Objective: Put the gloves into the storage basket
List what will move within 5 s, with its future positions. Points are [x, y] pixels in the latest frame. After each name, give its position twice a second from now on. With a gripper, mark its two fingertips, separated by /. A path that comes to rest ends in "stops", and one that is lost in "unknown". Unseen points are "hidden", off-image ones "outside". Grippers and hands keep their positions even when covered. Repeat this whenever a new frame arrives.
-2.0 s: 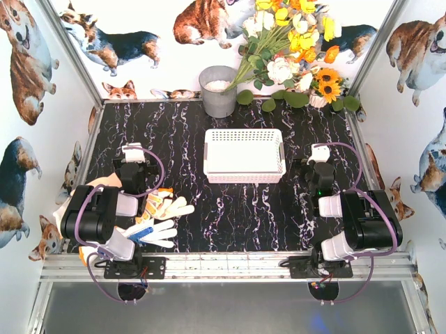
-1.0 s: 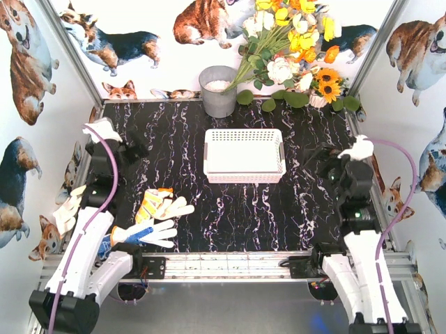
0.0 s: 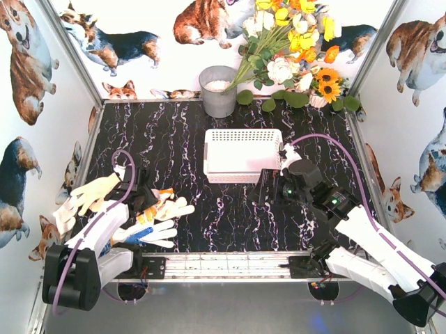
yellow-dotted white glove with orange cuff: [153, 205] [148, 182] [166, 180] [190, 195] [214, 211] [215, 209] [214, 209] [234, 206] [260, 203] [268, 208] [248, 224]
left gripper: [152, 198]/[157, 199] [144, 177]/[147, 180] [162, 171]/[163, 175] [184, 184]/[185, 187] [206, 196]/[207, 200] [209, 197]/[210, 200] [210, 197]/[210, 201] [198, 185]/[199, 197] [183, 168]/[184, 190] [174, 158]/[175, 188] [188, 174]/[190, 202]
right gripper: [248, 198]/[259, 205] [245, 196]/[257, 203] [237, 198]/[246, 199] [232, 204]/[240, 195] [228, 210]/[234, 192] [224, 215]/[232, 195] [224, 212]/[228, 205] [238, 210]/[241, 208] [256, 209]/[260, 208] [261, 215]/[269, 211] [245, 234]/[260, 223]

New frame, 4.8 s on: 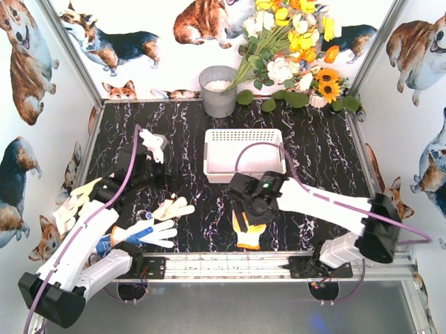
yellow-dotted white glove with orange cuff: [248, 224] [248, 224] [247, 223] [246, 221] [240, 206] [234, 201] [233, 213] [236, 219] stops
left gripper: [176, 161]/[178, 192] [210, 200]/[214, 223] [238, 233]/[241, 243] [240, 237]/[242, 241] [234, 209]/[236, 212] [228, 211]/[229, 214] [226, 235]/[228, 238] [222, 216]/[226, 234] [220, 209]/[222, 224] [228, 203]/[227, 217] [235, 201]/[237, 205]
right gripper: [243, 231]/[261, 221] [249, 239]/[258, 226] [251, 245]/[254, 235] [249, 242]/[251, 238] [244, 213]/[245, 210] [240, 212]/[242, 209] [239, 238]/[240, 234] [245, 245]/[247, 241] [246, 244]/[248, 239] stops

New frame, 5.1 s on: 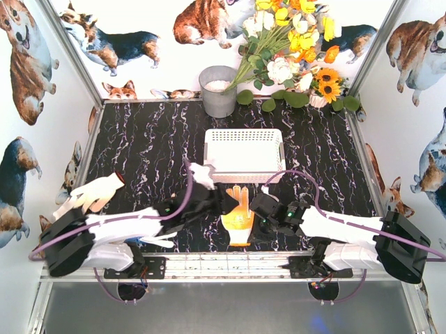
left gripper: [236, 200]/[238, 204] [213, 196]/[216, 210] [229, 201]/[231, 208] [235, 204]/[237, 208] [231, 205]/[233, 210] [227, 207]/[229, 211] [229, 204]/[230, 208] [222, 201]/[223, 206] [223, 198]/[221, 207] [164, 160]/[170, 180] [97, 178]/[112, 198]
right gripper: [247, 244]/[250, 239] [247, 244]/[250, 239] [247, 244]/[250, 239] [247, 241]/[250, 236] [247, 236]/[249, 231] [247, 229]/[249, 224] [245, 220]/[247, 216] [239, 221]/[241, 217] [241, 223]/[245, 212] [247, 205]/[258, 208] [252, 200]/[264, 208]

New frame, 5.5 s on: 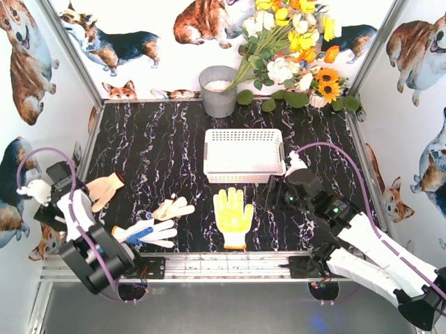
left gripper: [36, 217]/[59, 230] [38, 219]/[56, 234] [38, 223]/[56, 237] [38, 220]/[55, 234] [32, 211]/[53, 227] [40, 206]/[58, 228] [45, 209]/[63, 232] [44, 218]/[62, 238] [40, 228]/[60, 244] [47, 231]/[56, 238] [55, 223]/[59, 226]
right gripper: [255, 201]/[268, 209] [263, 200]/[276, 210] [269, 202]/[282, 214] [273, 203]/[285, 215] [275, 203]/[287, 216] [280, 199]/[293, 215] [285, 198]/[299, 216] [292, 198]/[305, 217] [301, 197]/[314, 218] stops

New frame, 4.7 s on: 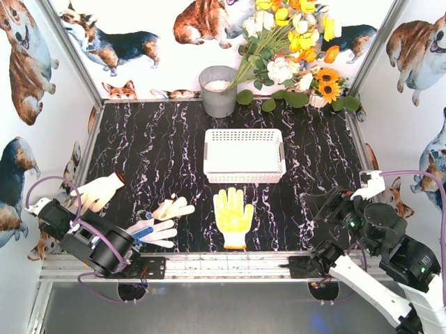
yellow-dotted white glove with orange cuff: [68, 218] [68, 215] [69, 197] [109, 142] [169, 163] [202, 181] [217, 189] [218, 195] [218, 203] [219, 209] [218, 207]
left gripper: [50, 232]/[55, 236] [58, 218]/[61, 221] [69, 190]/[72, 191] [98, 144]/[101, 147] [164, 155]/[165, 158] [200, 171]/[201, 175] [215, 181]/[215, 184] [212, 190]/[213, 194] [206, 196]/[206, 206] [200, 195]/[200, 216] [202, 193]/[204, 215]
right gripper: [303, 198]/[315, 219] [305, 198]/[317, 220] [292, 199]/[305, 218] [271, 198]/[286, 213] [241, 196]/[257, 209] [222, 200]/[236, 213] [227, 192]/[235, 201] [231, 195]/[234, 199] [232, 196]/[237, 208] [235, 189]/[242, 212] [229, 215]/[240, 219]

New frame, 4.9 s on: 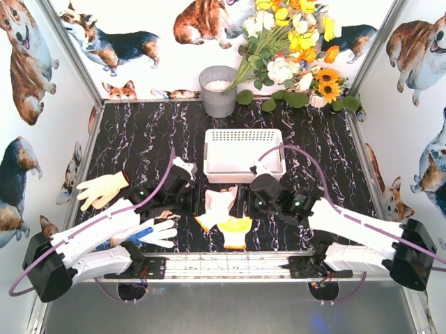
yellow-dotted white glove with orange cuff: [218, 207] [218, 207] [218, 207] [219, 208] [221, 209] [221, 209] [221, 209] [222, 209] [221, 209] [222, 201] [224, 192]
left gripper: [202, 193]/[204, 214] [204, 193]/[203, 216] [206, 192]/[201, 216] [208, 197]/[203, 219] [208, 212]/[207, 224] [208, 216]/[208, 227] [209, 217]/[210, 228] [208, 218]/[210, 229] [206, 224]/[208, 230] [208, 211]/[210, 215] [218, 187]/[218, 191]
right gripper: [229, 214]/[240, 219] [224, 222]/[240, 225] [225, 224]/[242, 227] [223, 223]/[240, 226] [221, 222]/[239, 224] [219, 228]/[233, 230] [217, 233]/[228, 233] [217, 234]/[225, 235] [219, 235]/[222, 235] [222, 220]/[226, 220] [234, 195]/[237, 197]

